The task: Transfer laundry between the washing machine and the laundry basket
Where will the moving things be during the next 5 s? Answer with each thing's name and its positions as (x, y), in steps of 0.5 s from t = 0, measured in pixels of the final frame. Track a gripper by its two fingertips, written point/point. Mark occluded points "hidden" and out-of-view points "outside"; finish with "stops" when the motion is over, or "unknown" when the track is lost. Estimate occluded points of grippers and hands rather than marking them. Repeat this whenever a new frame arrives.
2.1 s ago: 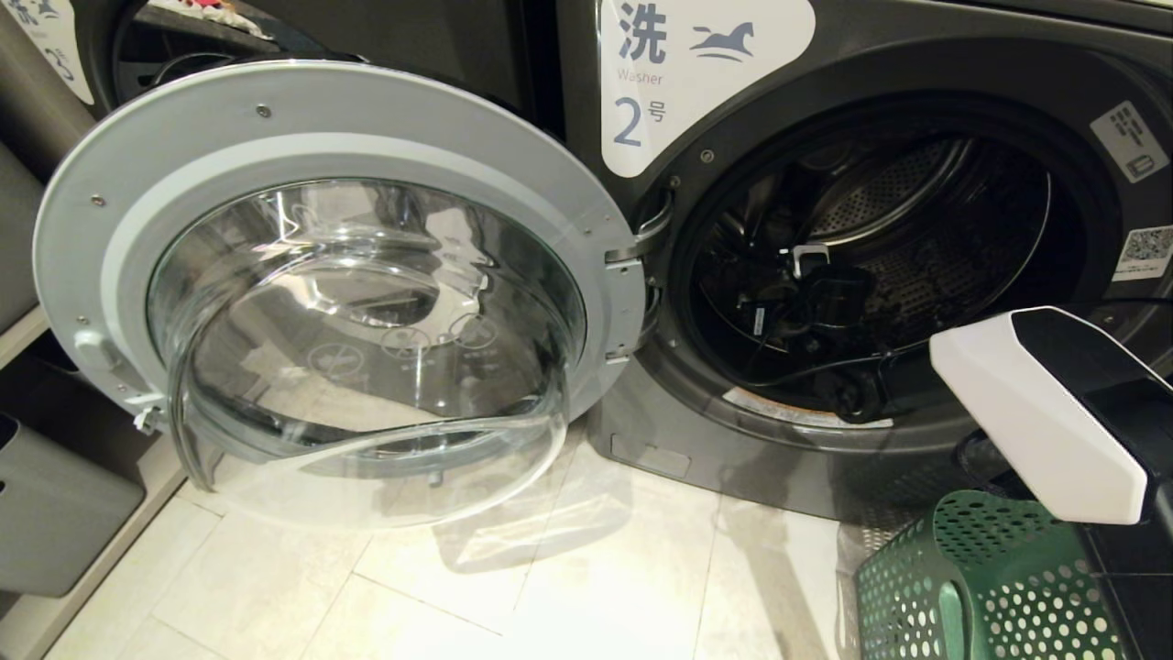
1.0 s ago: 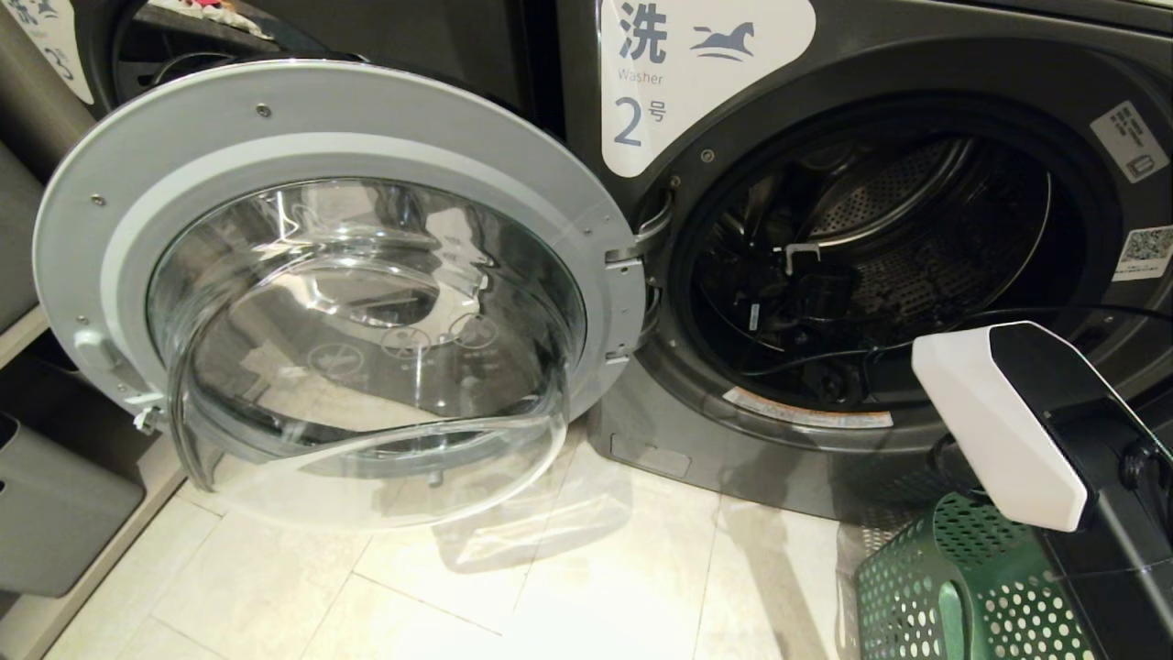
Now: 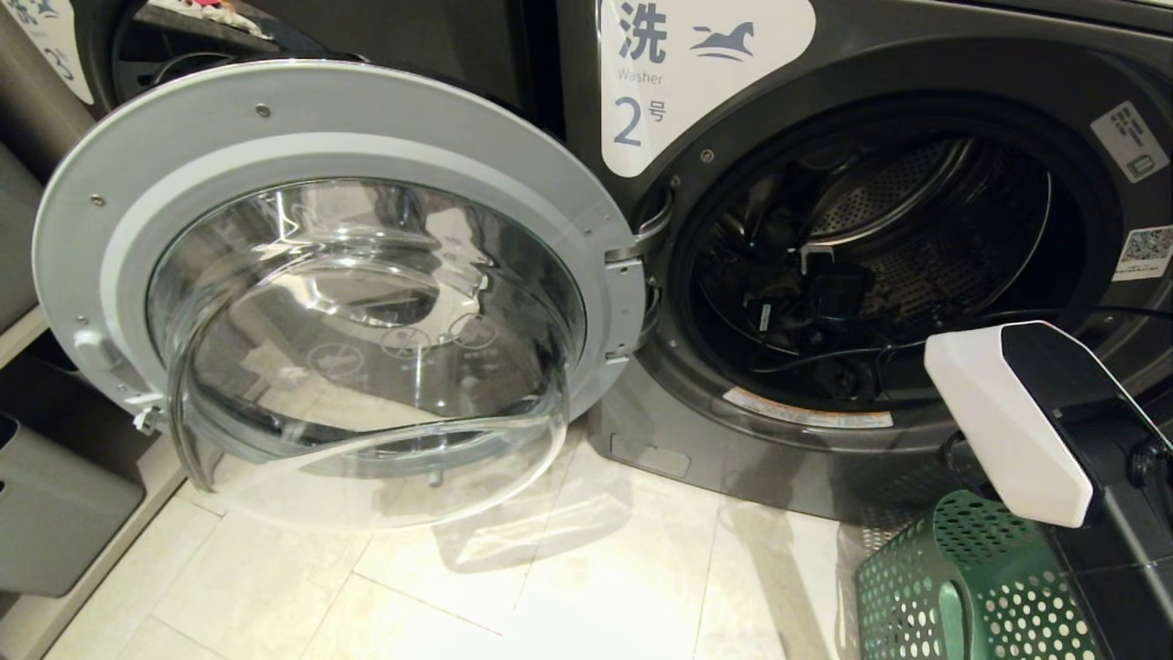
faded gray denim shorts: hidden hidden hidden hidden hidden (739, 295) (757, 301) (800, 313) (902, 359) (993, 443) (1021, 440)
robot's right gripper: (749, 292)/(814, 295) (750, 295)/(813, 298) (768, 304)/(793, 305) (778, 307)/(782, 308) (780, 304)/(783, 304) (788, 297)/(791, 297) (827, 296)/(832, 296) (895, 284)/(900, 285) (1016, 329)/(1023, 329) outside outside

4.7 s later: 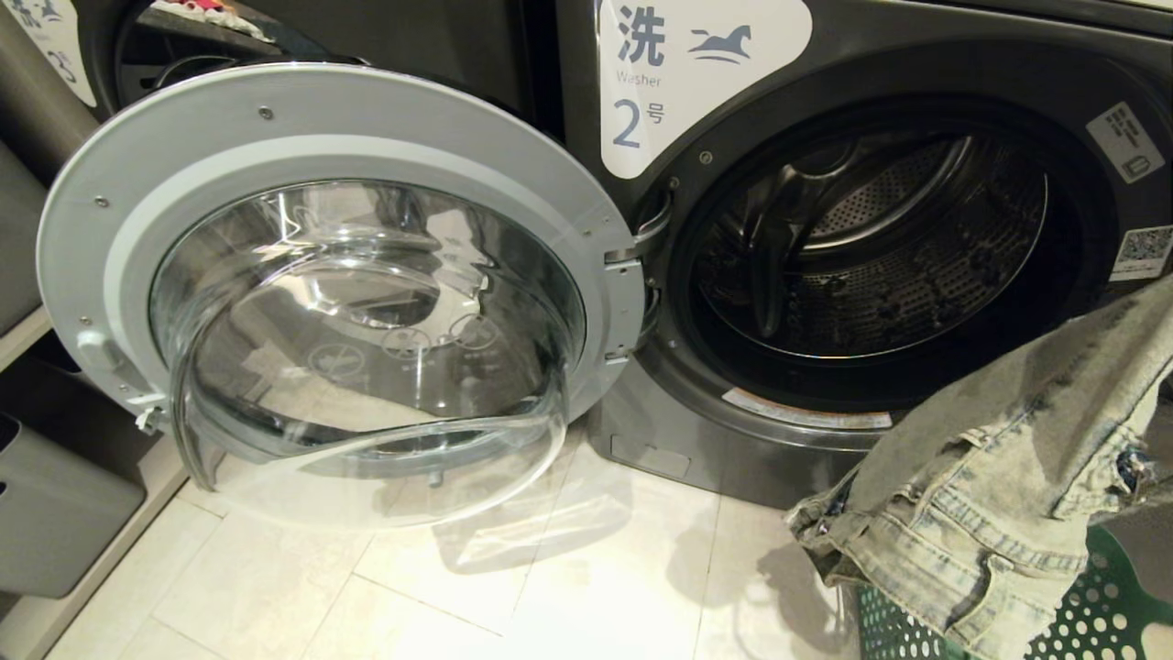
faded gray denim shorts: (1014, 482) (1024, 420) (1023, 480) (1024, 473) (1012, 491) (1013, 481) (1029, 518) (1000, 507) (949, 467) (868, 441) (760, 506)
round glass washing machine door: (339, 288) (339, 288) (339, 288) (339, 288) (337, 290) (172, 388) (67, 483) (33, 517) stops
robot's right gripper: outside outside outside outside outside outside outside outside (1120, 346)/(1127, 345) (978, 336)/(985, 336) (905, 328)/(958, 330)

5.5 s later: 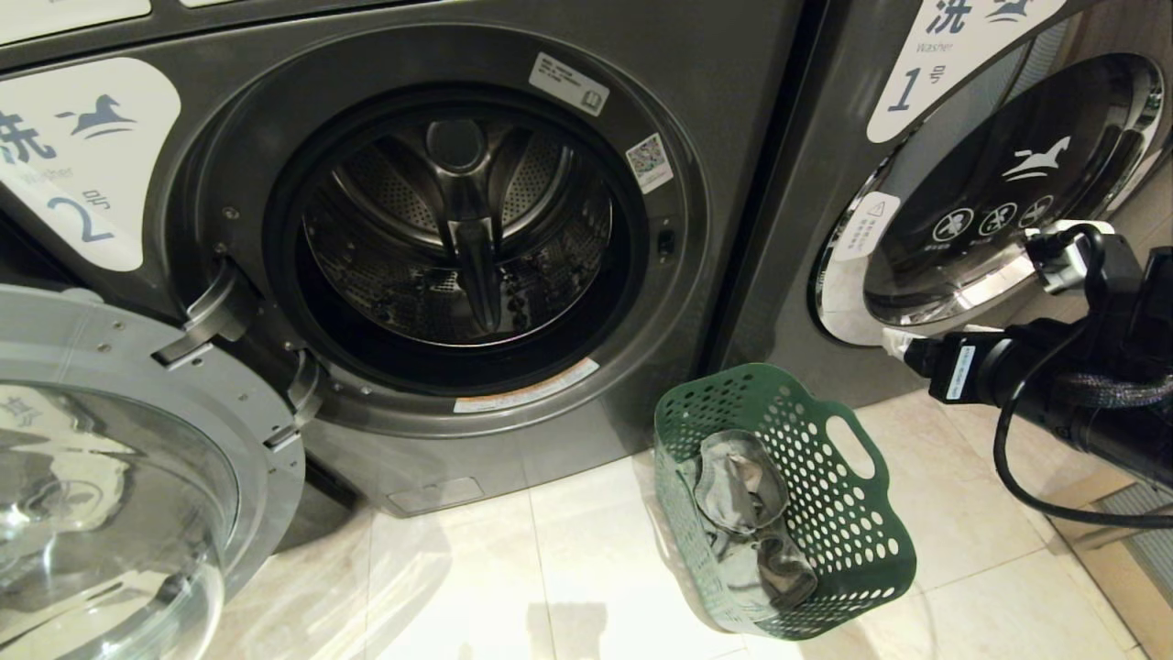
faded gray denim shorts: (746, 523) (746, 523) (746, 523) (775, 536) (814, 555) (854, 574) (856, 583) (849, 591) (842, 598) (838, 610) (838, 612)
round glass washing machine door: (33, 517) (33, 517) (33, 517) (65, 487) (109, 447) (153, 406) (180, 406) (203, 417) (226, 428) (239, 439) (242, 442)
robot's right gripper: (888, 331)/(967, 333) (954, 337)/(958, 337) (1072, 435)/(1076, 434) (1150, 488)/(1154, 486) (1151, 494)/(1156, 492) (1155, 493)/(1160, 491) (1171, 498)/outside (1168, 540)/(1171, 538) outside/(1161, 658) outside outside

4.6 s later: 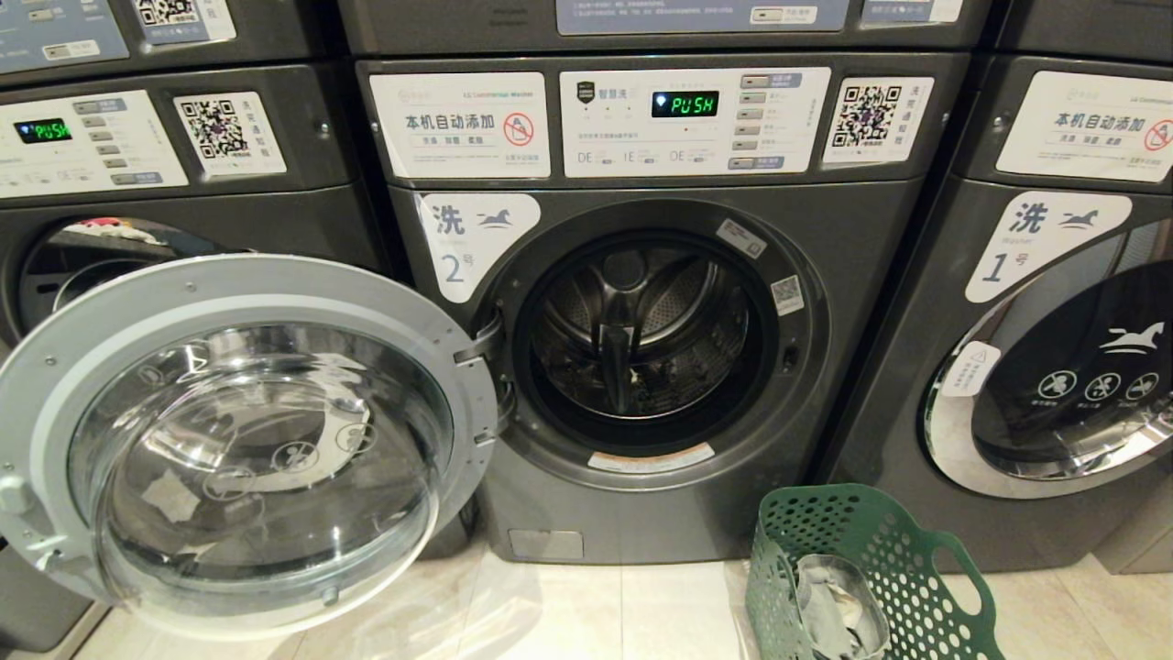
robot's left gripper: outside outside outside outside outside outside outside (16, 220)/(19, 218) (62, 229)/(65, 228) (118, 266)/(120, 265) (132, 287)/(135, 286)

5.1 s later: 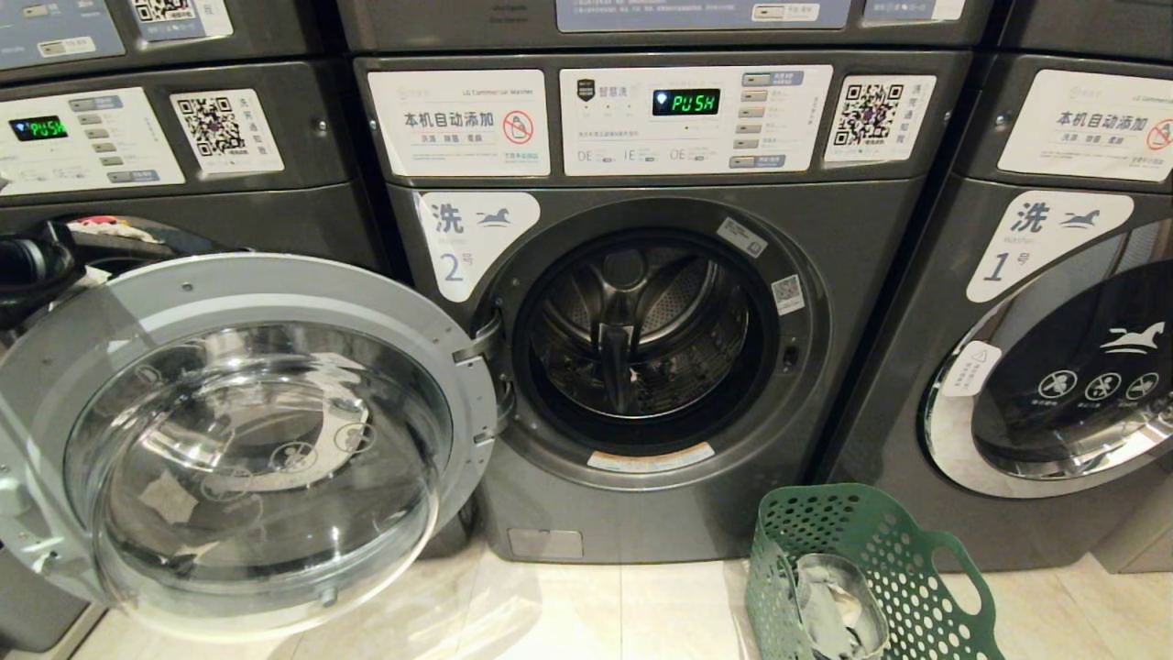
round glass washing machine door: (242, 442) (235, 468) (249, 495) (325, 514) (504, 506) (598, 463) (652, 410) (667, 389) (664, 376) (658, 365) (656, 354)
robot's left gripper: (133, 293)/(135, 292) (132, 310)/(135, 309) (175, 321)/(177, 319) (261, 316)/(264, 314) (362, 328)/(364, 326) (416, 323)/(418, 322) (357, 264)/(360, 263) (208, 152)/(211, 150) (160, 140)/(164, 138) (168, 157)/(171, 155) (168, 170)/(172, 168)
robot's right gripper: outside outside outside outside outside outside outside (919, 421)/(922, 420) (821, 416)/(823, 416) (786, 411)/(788, 411) (783, 385)/(785, 385)

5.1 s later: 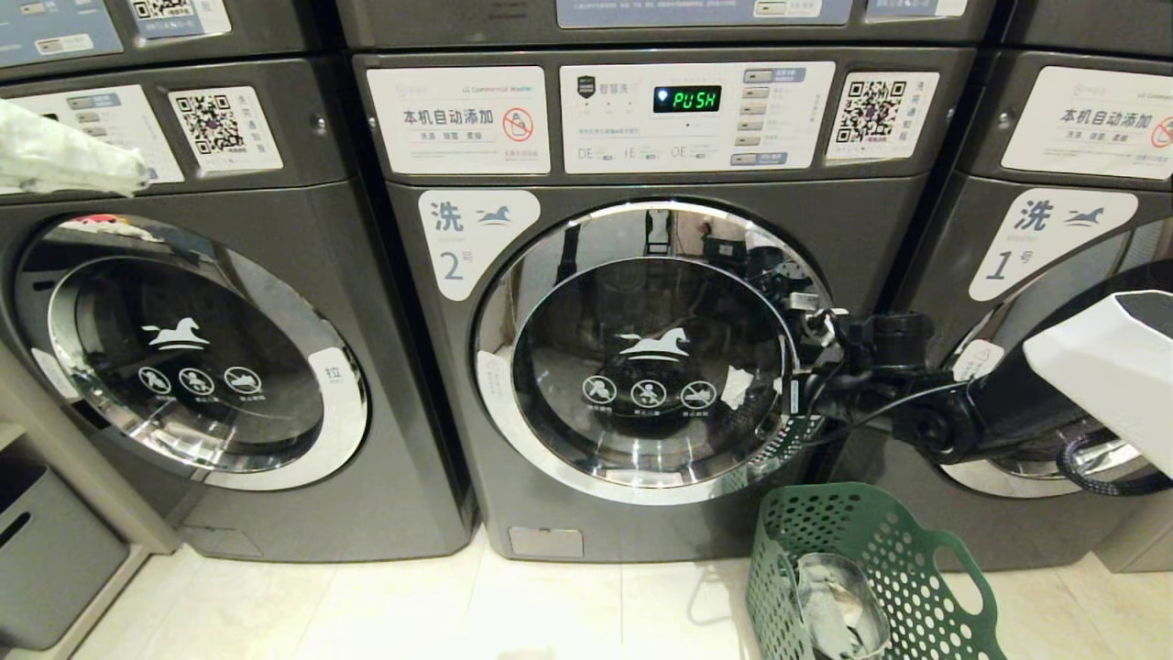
robot's left gripper: (162, 170)/(166, 168) (115, 158)/(119, 156) (108, 168)/(112, 166) (95, 163)/(99, 161) (76, 156)/(80, 154) (55, 157)/(59, 154) (31, 185)/(34, 182) (50, 527)/(55, 527) outside outside outside
robot's right gripper: (782, 381)/(784, 381) (782, 360)/(784, 360) (802, 368)/(804, 368) (817, 374)/(819, 373) (807, 364)/(809, 364) (801, 355)/(803, 355) (831, 384)/(834, 384) (994, 546)/(998, 545) outside outside outside

